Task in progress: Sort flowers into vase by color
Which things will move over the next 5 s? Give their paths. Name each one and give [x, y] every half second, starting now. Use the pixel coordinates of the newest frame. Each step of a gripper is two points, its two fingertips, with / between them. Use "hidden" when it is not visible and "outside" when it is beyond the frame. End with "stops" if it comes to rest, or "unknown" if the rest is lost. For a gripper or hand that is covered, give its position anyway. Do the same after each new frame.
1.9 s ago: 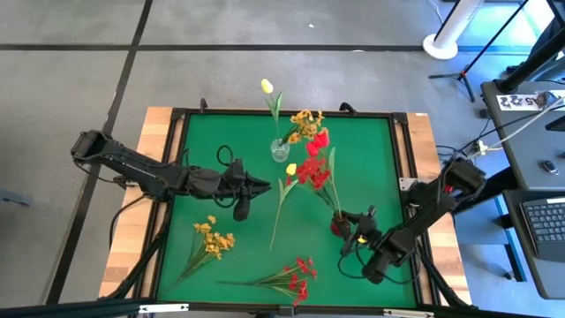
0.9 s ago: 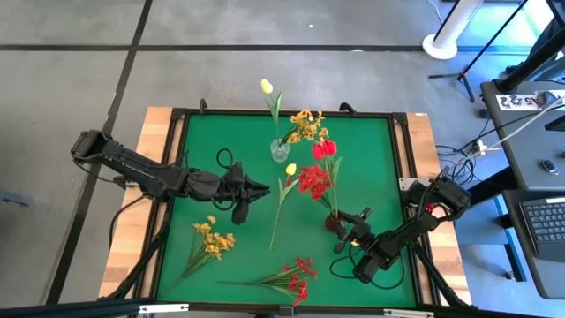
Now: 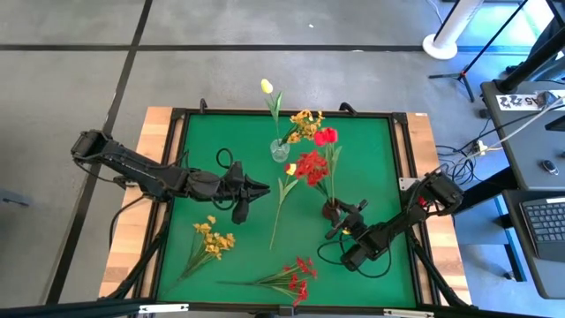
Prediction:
dark red vase: [331, 210] [331, 211] [335, 219] [338, 219] [341, 220] [343, 220] [343, 218] [335, 211] [330, 208] stops
red flower bunch: [314, 173] [328, 179] [331, 191] [335, 191] [338, 191] [338, 190] [325, 187] [296, 184] [280, 184] stops
red tulip: [324, 165] [335, 169] [336, 179] [339, 179] [342, 179] [341, 179] [324, 180] [300, 181] [288, 182] stops
red tulip: [333, 162] [352, 178] [361, 185] [364, 186] [367, 186] [366, 184] [347, 174] [319, 169] [306, 169] stops
robot's right gripper: [327, 203]/[333, 198] [323, 212]/[334, 201] [325, 220]/[336, 208] [326, 222]/[337, 209] [330, 221]/[340, 209] [333, 221]/[343, 210] [332, 224]/[346, 210] [333, 222]/[346, 210] [334, 226]/[346, 215] [338, 224]/[351, 211] [322, 203]/[334, 189]

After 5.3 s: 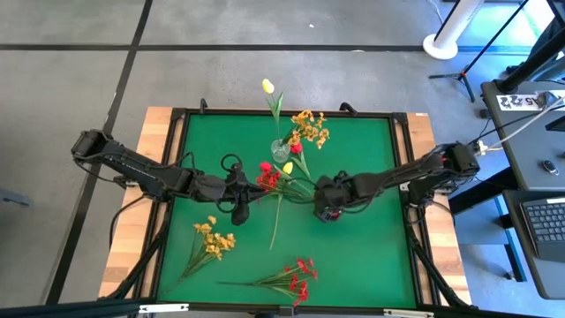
dark red vase: [330, 208] [329, 206] [328, 206] [330, 213] [328, 218] [326, 220] [327, 219] [324, 217] [321, 214] stops
red flower bunch: [280, 184] [280, 184] [280, 185] [281, 187] [278, 188] [278, 185] [286, 177] [290, 175] [290, 168] stops
red tulip: [288, 182] [288, 182] [288, 183] [290, 186] [285, 188] [285, 185] [294, 175] [298, 170] stops
red tulip: [306, 170] [306, 170] [306, 170] [306, 175] [296, 179] [293, 179] [303, 173] [308, 170] [307, 166] stops
robot's left gripper: [265, 191]/[266, 194] [264, 192]/[265, 195] [264, 192]/[265, 195] [264, 192]/[264, 195] [264, 192]/[264, 195] [264, 190]/[264, 193] [254, 177]/[254, 180] [252, 187]/[252, 191] [267, 206]/[267, 209] [278, 216]/[279, 219] [286, 203]/[287, 205]
robot's right gripper: [318, 203]/[328, 189] [320, 206]/[329, 193] [322, 203]/[326, 197] [322, 211]/[326, 205] [319, 219]/[322, 213] [320, 217]/[324, 211] [321, 213]/[326, 209] [321, 212]/[326, 208] [319, 208]/[324, 204] stops

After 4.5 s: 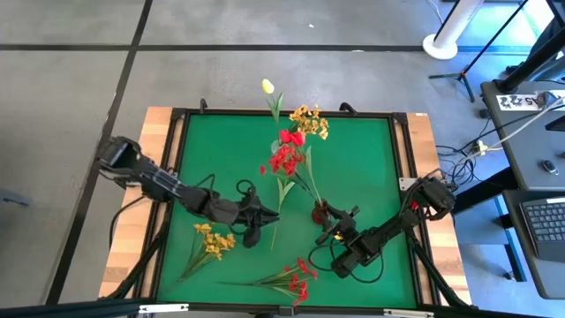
dark red vase: [321, 213] [321, 214] [320, 215] [320, 216] [320, 218] [320, 219] [317, 220] stops
red flower bunch: [290, 167] [287, 170] [284, 173] [285, 174] [286, 177] [286, 179] [305, 184] [333, 188] [330, 190] [326, 188] [325, 188]
red tulip: [298, 165] [295, 167] [293, 170] [293, 172] [292, 174] [291, 175] [317, 178] [355, 184] stops
red tulip: [307, 165] [305, 167] [302, 170] [302, 172] [302, 175] [301, 176] [322, 193] [343, 229] [320, 246] stops
robot's left gripper: [278, 216]/[279, 219] [286, 203]/[287, 205] [305, 201]/[306, 203] [314, 211]/[314, 214] [315, 208]/[315, 218] [314, 205]/[316, 216] [318, 206]/[319, 217] [318, 206]/[319, 218] [311, 200]/[313, 211] [305, 200]/[307, 211] [301, 209]/[302, 220]
robot's right gripper: [319, 207]/[324, 203] [317, 209]/[322, 204] [315, 210]/[321, 205] [315, 212]/[320, 207] [315, 214]/[320, 209] [314, 215]/[319, 210] [310, 219]/[320, 210] [307, 226]/[317, 214] stops

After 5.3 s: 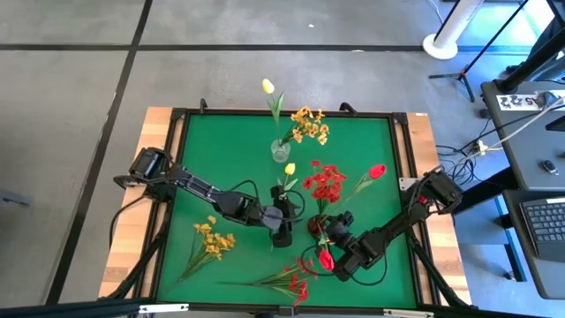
yellow tulip: [282, 198] [282, 198] [282, 198] [282, 198] [282, 198] [282, 198] [282, 197] [281, 188] [278, 162] [294, 138] [279, 109]
robot's left gripper: [301, 209]/[302, 220] [299, 209]/[300, 220] [298, 208]/[299, 219] [285, 204]/[287, 214] [268, 202]/[273, 211] [274, 207]/[281, 214] [276, 206]/[284, 210] [280, 200]/[280, 200] [264, 169]/[264, 169] [295, 147]/[295, 147] [275, 117]/[275, 117]
robot's right gripper: [309, 232]/[323, 216] [314, 231]/[327, 216] [322, 238]/[334, 222] [337, 257]/[347, 239] [354, 286]/[356, 260] outside/[360, 305] outside/[381, 316] outside/[376, 309] outside/[373, 302] [361, 300]/[354, 269] [360, 298]/[354, 268]

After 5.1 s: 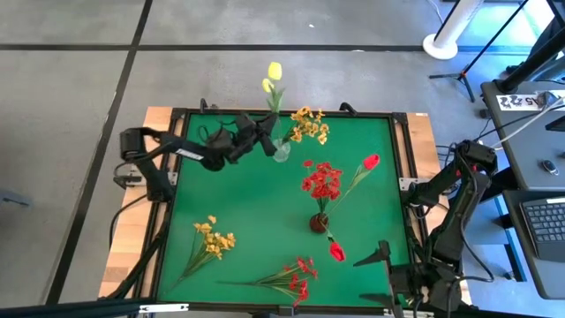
yellow tulip: [275, 103] [282, 102] [282, 107] [282, 111] stops
yellow flower bunch: [206, 248] [206, 248] [206, 248] [206, 248] [206, 248] [206, 248] [206, 248] [222, 220] [237, 192] [253, 163] [257, 146]
robot's left gripper: [278, 114]/[278, 114] [283, 111]/[283, 111] [288, 126]/[290, 128] [274, 132]/[280, 138] [241, 193]/[245, 201] [203, 243]/[208, 249] [186, 262]/[192, 269] [190, 264]/[196, 271] [208, 240]/[208, 240] [258, 179]/[258, 179] [281, 154]/[281, 154]

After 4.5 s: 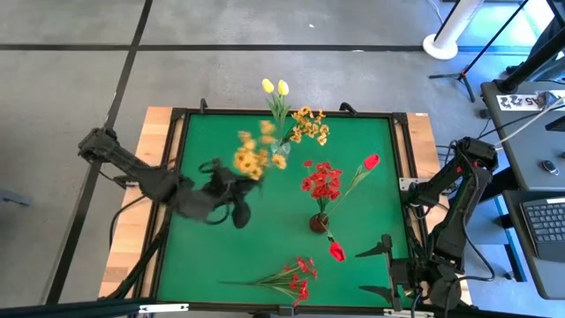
yellow flower bunch: [253, 163] [257, 146] [261, 128] [266, 120] [271, 118] [270, 125] [273, 129] [275, 133] stops
robot's left gripper: [258, 179]/[258, 179] [281, 154]/[281, 154] [277, 136]/[277, 136] [272, 121]/[272, 121] [278, 127]/[278, 127] [276, 132]/[279, 135] [273, 131]/[282, 140] [266, 139]/[275, 150] [259, 204]/[263, 217] [271, 274]/[270, 288] [264, 276]/[263, 289]

